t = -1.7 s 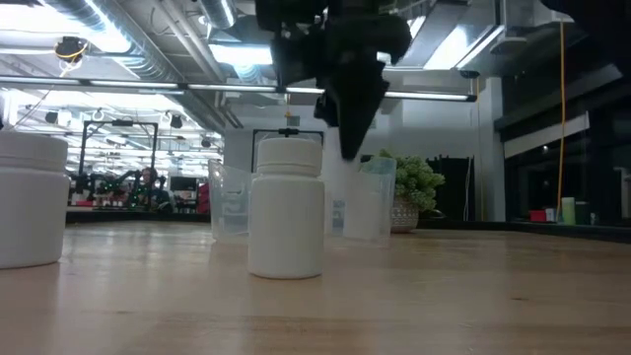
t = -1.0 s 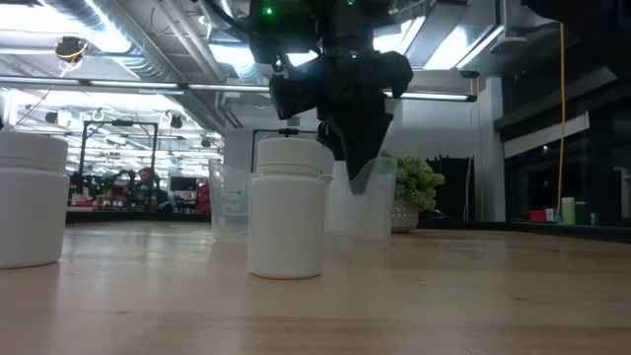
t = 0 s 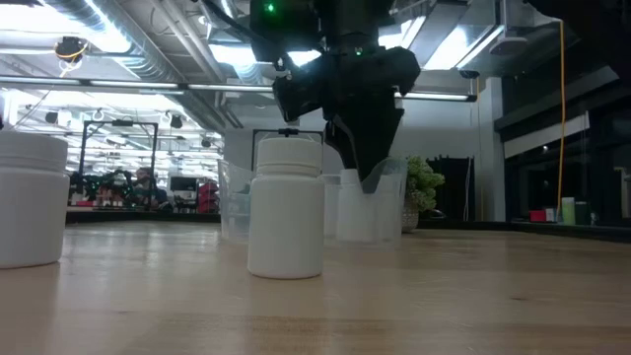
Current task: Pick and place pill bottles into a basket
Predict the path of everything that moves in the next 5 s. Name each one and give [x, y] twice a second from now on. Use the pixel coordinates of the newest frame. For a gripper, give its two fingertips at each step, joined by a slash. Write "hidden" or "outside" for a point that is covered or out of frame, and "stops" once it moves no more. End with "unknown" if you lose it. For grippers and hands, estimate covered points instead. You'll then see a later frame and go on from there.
white pill bottle: [20, 199] [20, 199] [20, 199] [20, 199] [20, 199] [29, 200] [40, 201] [52, 202] [54, 202] [54, 202] [47, 194]
robot's left gripper: [198, 1]/outside [196, 4]/outside [172, 9]/outside [65, 92]/[64, 69] [68, 107]/[84, 63] [42, 162]/[44, 80] [52, 193]/[66, 125] [62, 144]/[74, 29] [68, 182]/[71, 60] [76, 257]/[77, 184] [82, 251]/[89, 212]
robot's right gripper: [369, 195]/[359, 199] [330, 120]/[329, 127] [373, 7]/[379, 13] outside/[449, 9] [431, 25]/[441, 39] [432, 26]/[438, 38] [433, 23]/[437, 37] stops

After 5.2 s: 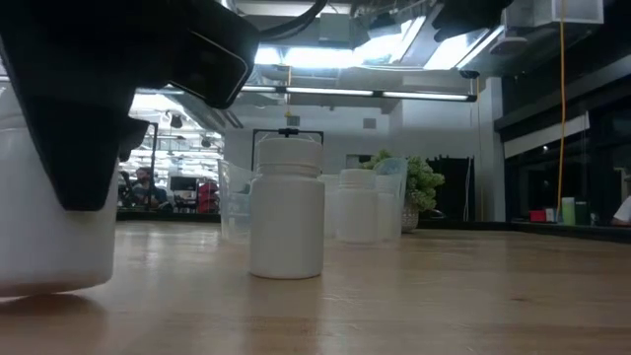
white pill bottle: [42, 188] [136, 115] [215, 98] [261, 99] [283, 114] hidden hidden hidden hidden hidden hidden
robot's left gripper: [84, 246]/[89, 218] [139, 155]/[149, 136] [224, 131]/[231, 114] [273, 106]/[275, 91] [292, 150]/[291, 141] [300, 189]/[299, 183] [315, 192]/[315, 188] [305, 210]/[305, 209] [305, 210]/[305, 210] [302, 210]/[304, 208] [301, 171]/[302, 160]
robot's right gripper: [433, 27]/[435, 40] [431, 34]/[434, 45] [425, 34]/[430, 44] [420, 39]/[428, 51] [413, 57]/[420, 67] [419, 62]/[424, 71] stops

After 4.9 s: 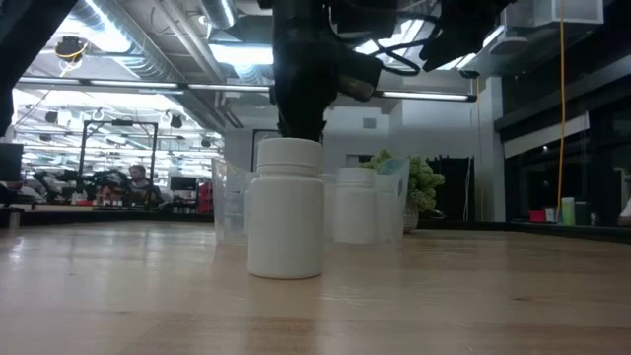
robot's left gripper: [307, 180]/[310, 172] [268, 121]/[262, 104] [292, 4]/outside outside outside [154, 27]/outside [161, 86]/[124, 46] [176, 100]/[158, 73] stops
robot's right gripper: [420, 60]/[424, 71] [424, 62]/[425, 71] [420, 59]/[421, 68] outside/[385, 13] outside outside outside outside outside outside outside/[295, 28]

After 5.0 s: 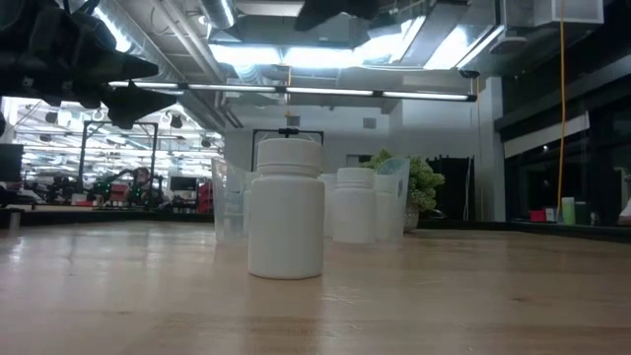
robot's right gripper: outside/[295, 28] [284, 36]/[317, 83] [226, 55]/[278, 116] [284, 108]/[325, 143] [258, 17]/[284, 61] [294, 33]/[308, 57] [272, 23]/[281, 56] [294, 49]/[309, 83] [286, 11]/[313, 81] [239, 63]/[280, 117] [254, 160]/[288, 181]

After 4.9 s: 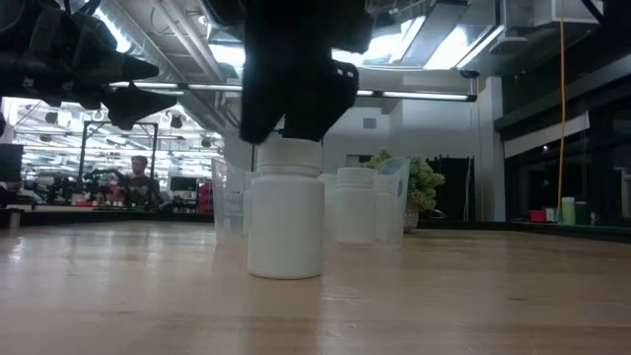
white pill bottle: [286, 209] [286, 208] [282, 190] [264, 106] [251, 71] [245, 100] [245, 137] [248, 170] [249, 193] [248, 202] [245, 202]
clear plastic basket: [311, 203] [311, 203] [311, 203] [311, 203] [311, 203] [311, 203] [311, 203] [311, 203] [307, 203] [300, 202] [298, 201]
white pill bottle: [323, 205] [323, 205] [323, 205] [323, 205] [323, 205] [323, 205] [323, 205] [323, 205] [321, 205] [315, 205] [309, 205]
robot's right gripper: [247, 142]/[284, 170] [246, 186]/[281, 199] [259, 186]/[273, 194] [260, 127]/[269, 136] [231, 33]/[242, 48] [237, 80]/[247, 87] [226, 111]/[238, 117] [229, 145]/[241, 148] [228, 188]/[239, 187] [227, 196]/[247, 196] [220, 166]/[254, 176]

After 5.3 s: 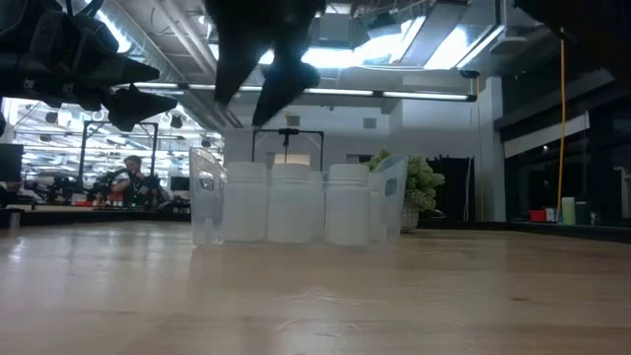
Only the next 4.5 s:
robot's right gripper: [218, 110]/[255, 132] outside outside outside outside/[492, 10] [538, 17]/[496, 55] [505, 73]/[484, 97] [503, 77]/[483, 105] [515, 75]/[486, 102] [515, 77]/[486, 99]

